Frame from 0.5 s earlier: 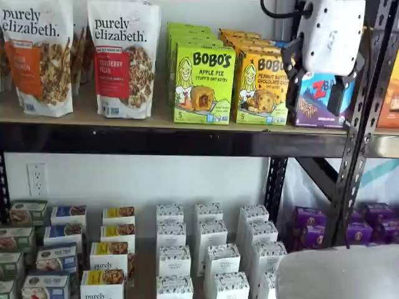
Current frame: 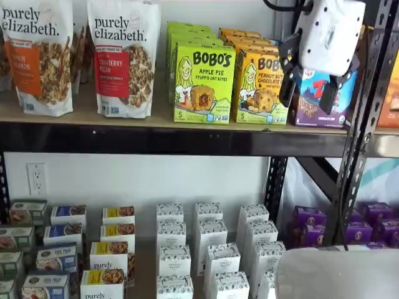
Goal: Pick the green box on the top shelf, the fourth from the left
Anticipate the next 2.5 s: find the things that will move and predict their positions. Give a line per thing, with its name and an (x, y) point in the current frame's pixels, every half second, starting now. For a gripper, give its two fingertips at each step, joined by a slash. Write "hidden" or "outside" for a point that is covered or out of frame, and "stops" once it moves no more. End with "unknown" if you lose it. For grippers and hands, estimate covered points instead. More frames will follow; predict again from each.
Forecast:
white gripper with black fingers: (285, 105)/(327, 113) (272, 103)/(313, 110) (254, 92)/(293, 98) (238, 77)/(276, 83) (225, 65)/(262, 70) (218, 56)/(254, 61)

